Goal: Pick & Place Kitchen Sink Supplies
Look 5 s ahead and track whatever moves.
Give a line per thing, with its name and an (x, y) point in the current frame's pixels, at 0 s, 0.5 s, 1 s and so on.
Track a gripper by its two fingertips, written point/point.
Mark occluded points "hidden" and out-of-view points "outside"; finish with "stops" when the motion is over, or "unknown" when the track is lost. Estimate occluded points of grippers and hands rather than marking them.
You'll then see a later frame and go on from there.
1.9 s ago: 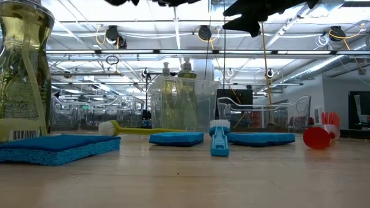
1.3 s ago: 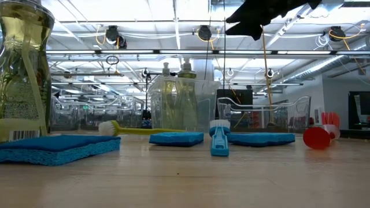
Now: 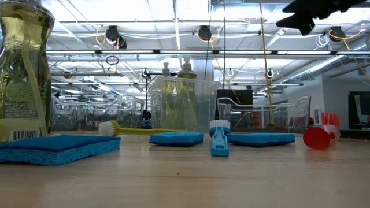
robot's left gripper: outside outside outside outside outside outside outside outside outside (6, 4)/outside (7, 7)/outside
robot's right gripper: (282, 12)/(277, 25) (293, 26)/(289, 38) (282, 42)/(279, 55) (279, 45)/(276, 59) (279, 43)/(276, 56) (280, 42)/(277, 56) stops

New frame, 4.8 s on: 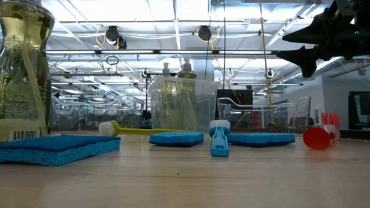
yellow dish soap bottle: (24, 72) (24, 72) (24, 72) (24, 72) (24, 72) (23, 72) (23, 72) (24, 72) (25, 72) (24, 72) (55, 55)
robot's left gripper: (3, 7)/outside (22, 12)/outside (38, 16)/outside (40, 20)/outside (40, 20)/outside (47, 26)/(53, 9) (41, 30)/(48, 14) (44, 30)/(51, 17) (50, 26)/(53, 19) (55, 22)/(58, 16) (75, 8)/(79, 1)

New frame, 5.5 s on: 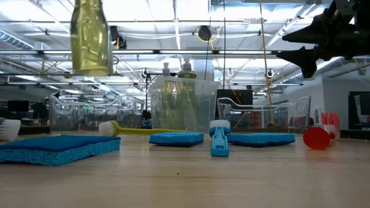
yellow dish soap bottle: (91, 26) (123, 30) (155, 34) (173, 34) (169, 33) (166, 44) (169, 64) (170, 74) (171, 83) (171, 89) (172, 95)
robot's left gripper: outside outside outside (172, 7)/(177, 4) (168, 2)/outside (167, 13)/(172, 11) (173, 33)/(178, 32) (174, 45)/(180, 44) (175, 52)/(180, 52) (178, 61)/(184, 61) (175, 65)/(182, 66)

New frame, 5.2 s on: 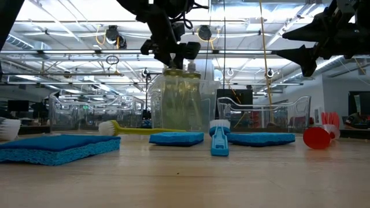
robot's left gripper: (174, 67)/(182, 68) (170, 64)/(184, 66) (166, 48)/(184, 50) (164, 21)/(182, 18) (159, 9)/(176, 1) (93, 42)/(114, 31) (47, 39)/(73, 37) outside/(14, 90) outside outside outside

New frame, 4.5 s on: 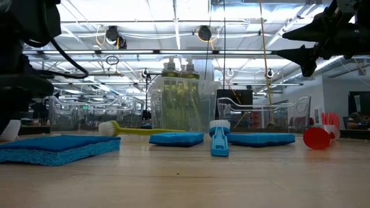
gray dish brush with white bristles: (5, 131) (10, 130) (20, 115) (60, 72) (134, 15) (190, 6) (220, 9) (225, 16) (228, 16) (235, 15) (238, 16)
robot's left gripper: outside outside outside (105, 65)/(106, 63) (151, 21)/(151, 20) (193, 1)/outside outside (228, 5)/(229, 4) (226, 4)/(227, 2) (232, 4)/(232, 2) (233, 4)/(233, 3)
robot's right gripper: (282, 38)/(277, 53) (282, 38)/(277, 53) (282, 37)/(277, 52) (282, 34)/(277, 50) (272, 21)/(265, 40) (247, 2)/(240, 22) (235, 1)/(228, 24) outside/(226, 23) outside/(226, 22) outside/(226, 18) (230, 10)/(228, 14)

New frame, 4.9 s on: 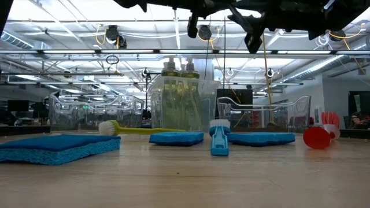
gray dish brush with white bristles: (238, 15) (239, 19) (241, 28) (250, 56) (258, 86) (260, 106) (260, 120) (261, 128) stops
robot's left gripper: (233, 4)/(233, 2) (233, 5)/(234, 2) (222, 32)/(231, 11) (211, 47)/(222, 27) (212, 45)/(222, 25) (213, 42)/(223, 23) (214, 42)/(224, 20) (214, 41)/(224, 21) (213, 42)/(223, 23) (209, 48)/(219, 29) (204, 49)/(212, 37)
robot's right gripper: (231, 6)/(228, 15) (229, 15)/(228, 16) (236, 33)/(235, 34) (252, 68)/(252, 68) (267, 95)/(267, 95) (268, 112)/(268, 112) (270, 124)/(270, 124) (271, 125)/(270, 124) (264, 102)/(263, 100) (272, 57)/(274, 60) (303, 56)/(304, 62)

